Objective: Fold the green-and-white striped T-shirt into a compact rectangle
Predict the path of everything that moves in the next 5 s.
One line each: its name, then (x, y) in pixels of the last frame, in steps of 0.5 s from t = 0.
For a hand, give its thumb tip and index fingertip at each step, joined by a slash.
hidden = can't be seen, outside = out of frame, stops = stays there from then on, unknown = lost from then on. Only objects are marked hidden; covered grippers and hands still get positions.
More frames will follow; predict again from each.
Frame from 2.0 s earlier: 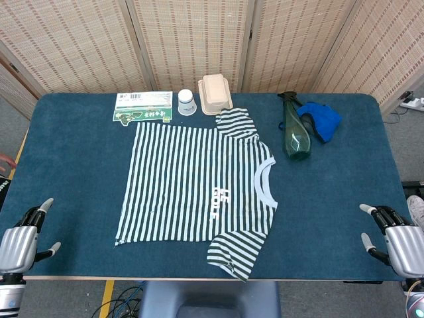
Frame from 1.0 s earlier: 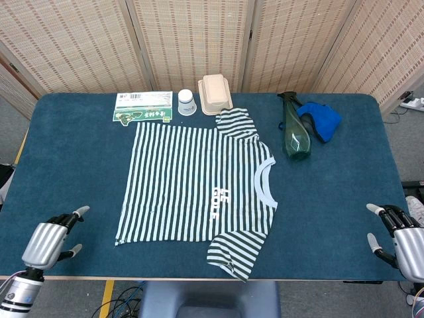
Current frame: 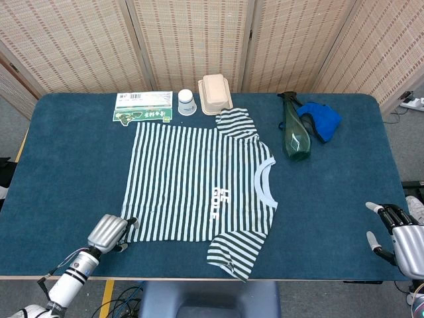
green-and-white striped T-shirt: (201, 186) (201, 186) (201, 186) (201, 186) (201, 186) (201, 186) (201, 186) (201, 186) (201, 186) (200, 187) (197, 197)
left robot hand: (127, 246)/(137, 226) (129, 241)/(138, 223) (132, 237)/(138, 224) (135, 233)/(140, 227) (138, 233)/(144, 229) (138, 233)/(144, 229) (137, 233)/(144, 229) (137, 233)/(143, 229) (136, 233)/(142, 229) (133, 234)/(138, 229) (117, 244)/(123, 238)
right robot hand: (368, 233)/(367, 204) (368, 233)/(367, 204) (368, 233)/(366, 204) (362, 233)/(359, 205) (330, 234)/(320, 210) (285, 243)/(273, 228) (272, 240)/(261, 228) (266, 239)/(255, 230) (261, 238)/(253, 231) (258, 238)/(252, 233) (261, 246)/(255, 241)

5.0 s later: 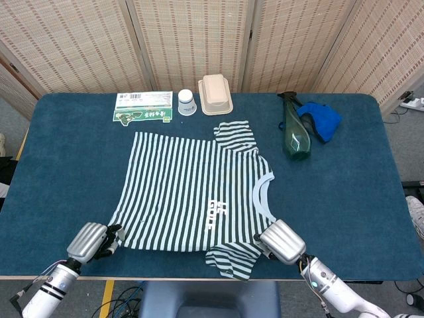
green-and-white striped T-shirt: (197, 197) (194, 214) (191, 231) (189, 240) (190, 238) (191, 226) (192, 223) (192, 220) (192, 218) stops
left robot hand: (117, 244)/(123, 238) (98, 262)/(103, 256) (87, 281)/(92, 275) (82, 290)/(87, 284) (87, 276)/(92, 270) (103, 240)/(109, 235) (115, 218)/(121, 214) (119, 206)/(126, 201) (122, 199)/(128, 195) (122, 196)/(128, 192) (122, 195)/(128, 190)
right robot hand: (261, 246)/(255, 241) (271, 264)/(265, 259) (273, 285)/(266, 279) (274, 294)/(268, 289) (276, 286)/(270, 280) (272, 261)/(267, 255) (266, 243)/(262, 235) (263, 233)/(259, 227) (261, 225)/(257, 218) (260, 219)/(256, 213) (261, 219)/(257, 212)

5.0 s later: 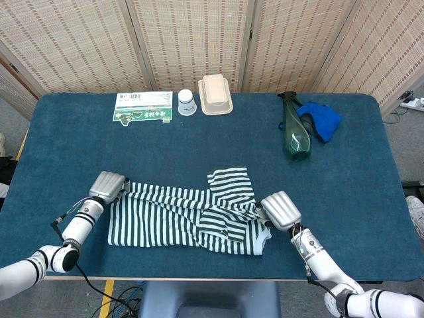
left robot hand: (122, 195)/(128, 190) (114, 199)/(126, 168) (105, 202)/(113, 166) (96, 209)/(98, 169) (88, 217)/(88, 176) (87, 221)/(87, 180) (86, 222)/(86, 181) (85, 222)/(85, 182) (83, 221)/(82, 180) (79, 224)/(78, 182) (78, 227)/(76, 185)
right robot hand: (261, 219)/(257, 212) (266, 215)/(262, 205) (263, 215)/(251, 185) (258, 229)/(246, 205) (253, 243)/(243, 229) (250, 243)/(242, 233) (248, 242)/(242, 233) (247, 238)/(241, 232) (245, 232)/(240, 226) (254, 193)/(250, 187) (251, 176)/(247, 168)

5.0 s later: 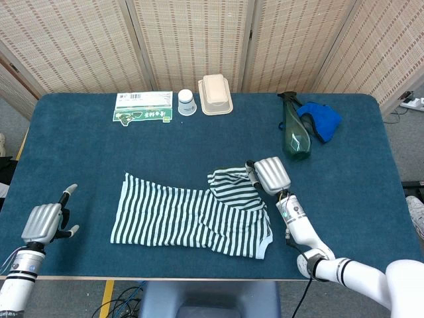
left robot hand: (78, 227)/(76, 185) (77, 228)/(75, 187) (76, 229)/(75, 188) (76, 231)/(75, 189) (75, 232)/(73, 191) (76, 233)/(74, 192) (75, 233)/(74, 193) (75, 234)/(73, 193) (76, 235)/(75, 193) (78, 235)/(77, 193) (79, 235)/(79, 194)
right robot hand: (251, 176)/(247, 168) (249, 172)/(244, 162) (248, 172)/(241, 153) (248, 175)/(240, 153) (246, 178)/(238, 159) (244, 176)/(238, 164) (244, 172)/(240, 161) (243, 172)/(239, 165) (244, 173)/(240, 166) (244, 175)/(240, 168) (242, 186)/(238, 180)

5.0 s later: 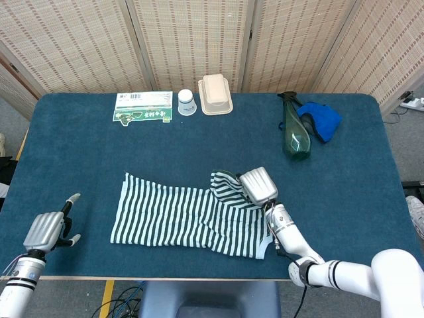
left robot hand: (79, 235)/(79, 194) (80, 237)/(80, 196) (80, 239)/(81, 197) (80, 238)/(81, 197) (81, 231)/(85, 191) (94, 224)/(106, 197) (104, 213)/(118, 196) (108, 210)/(122, 196) (113, 211)/(129, 197) (120, 211)/(136, 199) (125, 211)/(139, 201)
right robot hand: (242, 186)/(238, 180) (241, 202)/(236, 197) (242, 217)/(238, 213) (244, 221)/(239, 213) (256, 211)/(247, 195) (300, 213)/(288, 191) (323, 222)/(312, 199) (328, 226)/(317, 202) (331, 227)/(321, 203) (333, 228)/(323, 203) (334, 228)/(325, 204)

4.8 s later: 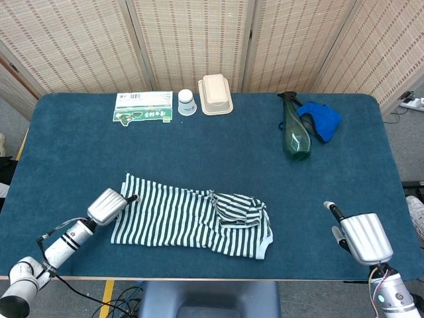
green-and-white striped T-shirt: (191, 219) (191, 219) (191, 219) (186, 219) (163, 217) (142, 216) (146, 216) (165, 217) (173, 217) (176, 218) (177, 218)
left robot hand: (123, 211)/(139, 199) (128, 209)/(138, 203) (132, 210)/(137, 206) (120, 208)/(125, 205) (90, 205)/(96, 202) (76, 206)/(81, 202) (98, 207)/(104, 202) (144, 208)/(150, 203) (178, 213)/(184, 209) (200, 218)/(206, 213) (209, 221)/(219, 208)
right robot hand: (334, 228)/(325, 203) (333, 228)/(325, 204) (333, 228)/(324, 205) (331, 228)/(323, 205) (327, 228)/(319, 205) (326, 227)/(317, 205) (331, 227)/(323, 204) (340, 229)/(332, 205) (346, 229)/(339, 205) (350, 229)/(343, 205) (353, 229)/(346, 205)

